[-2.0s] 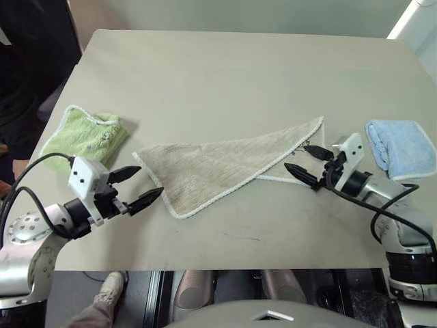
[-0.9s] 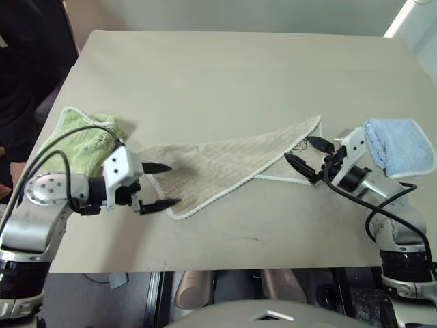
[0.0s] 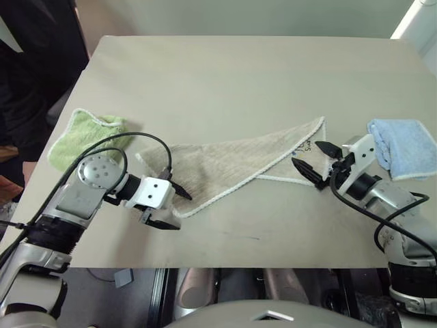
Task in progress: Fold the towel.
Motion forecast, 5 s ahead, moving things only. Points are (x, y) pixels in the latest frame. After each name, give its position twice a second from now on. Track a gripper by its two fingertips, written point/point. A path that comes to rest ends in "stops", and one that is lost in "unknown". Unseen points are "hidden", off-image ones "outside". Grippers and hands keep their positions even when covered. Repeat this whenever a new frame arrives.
beige towel: (234, 166) (234, 166) (231, 167) (225, 168) (225, 168) (239, 140) (250, 78) (242, 137) (242, 152) stops
left gripper: (192, 200)/(180, 228) (189, 209)/(186, 213) (179, 208)/(177, 213) (170, 215)/(168, 219) (171, 215)/(169, 219) (164, 144)/(164, 149) (135, 27)/(138, 30) (137, 127)/(139, 130) (141, 145)/(143, 148) (148, 131)/(154, 138) (145, 120)/(158, 136)
right gripper: (315, 142)/(292, 158) (326, 128)/(302, 150) (324, 113)/(313, 144) (312, 101)/(307, 132) (302, 115)/(306, 120) (329, 96)/(330, 103) (370, 56)/(369, 63) (351, 145)/(348, 151) (348, 151)/(346, 157) (328, 127)/(326, 135) (335, 128)/(327, 141)

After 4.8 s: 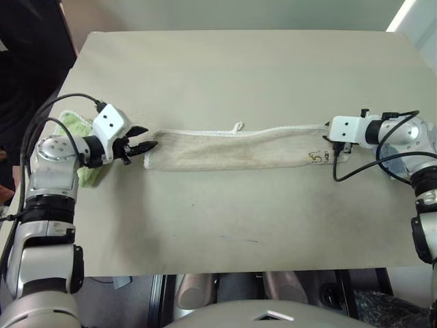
beige towel: (244, 149) (244, 149) (244, 149) (244, 149) (244, 149) (244, 149) (244, 149) (244, 149) (244, 149) (260, 149) (278, 147)
left gripper: (149, 130)/(158, 143) (139, 106)/(159, 126) (170, 122)/(185, 149) (200, 143)/(207, 173) (205, 146)/(212, 177) stops
right gripper: (325, 124)/(323, 137) (350, 135)/(334, 148) (330, 162)/(329, 171) (317, 143)/(323, 164) (343, 132)/(349, 154) (378, 127)/(382, 146) (352, 140)/(360, 160) (333, 142)/(339, 163) (325, 140)/(329, 159) (342, 143)/(345, 153) (360, 127)/(361, 133)

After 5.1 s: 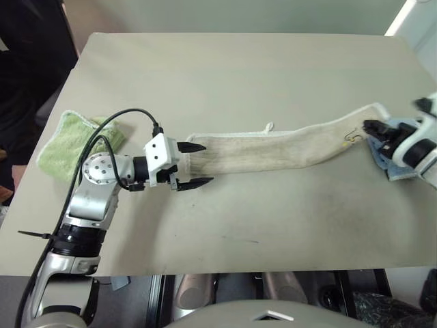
beige towel: (281, 147) (258, 149) stops
left gripper: (207, 148)/(214, 178) (208, 148)/(216, 178) (209, 149)/(217, 179) (209, 150)/(217, 179) (213, 149)/(220, 178) (214, 148)/(221, 178) (212, 150)/(220, 180) (212, 150)/(219, 180) (207, 148)/(216, 177) (201, 144)/(212, 173) (196, 144)/(203, 169)
right gripper: (363, 122)/(364, 128) (290, 142)/(289, 145) (287, 142)/(276, 157) (307, 144)/(290, 166) (324, 144)/(315, 154) (321, 143)/(315, 148) (329, 147)/(327, 150) (321, 143)/(320, 146) (302, 138)/(300, 142) (280, 135)/(279, 137) (282, 125)/(280, 128)

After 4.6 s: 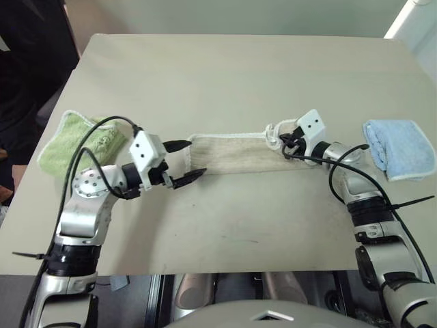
beige towel: (258, 150) (259, 149) (259, 148) (258, 146) (254, 142) (251, 138) (252, 141) (251, 143) (250, 142) (249, 142) (246, 141)
left gripper: (192, 142)/(207, 169) (198, 145)/(201, 169) (203, 147)/(196, 169) (214, 144)/(204, 164) (232, 140)/(227, 151) (249, 136)/(250, 139) (272, 142)/(280, 154) (262, 130)/(274, 145) (245, 121)/(253, 130) (228, 112)/(231, 115) (216, 112)/(218, 114)
right gripper: (280, 135)/(279, 137) (282, 122)/(281, 125) (284, 110)/(283, 113) (287, 116)/(285, 118) (291, 128)/(290, 130) (295, 140)/(294, 142) (303, 143)/(302, 146) (301, 139)/(300, 142) (293, 134)/(291, 137) (284, 128)/(282, 132) (281, 131)/(276, 136)

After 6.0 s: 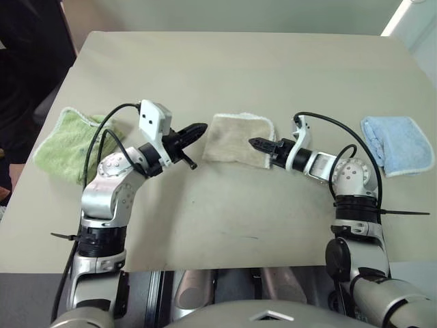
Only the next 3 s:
beige towel: (240, 139) (314, 104) (385, 120) (398, 132) stops
left gripper: (206, 124)/(208, 126) (211, 129)/(213, 131) (221, 134)/(223, 136) (228, 133)/(230, 135) (231, 136)/(234, 138) (224, 136)/(226, 138) (199, 146)/(202, 148)
right gripper: (249, 140)/(254, 147) (324, 101)/(327, 108) (399, 128)/(400, 135) (408, 150)/(408, 165) outside (337, 126)/(309, 135) (295, 130)/(273, 143)

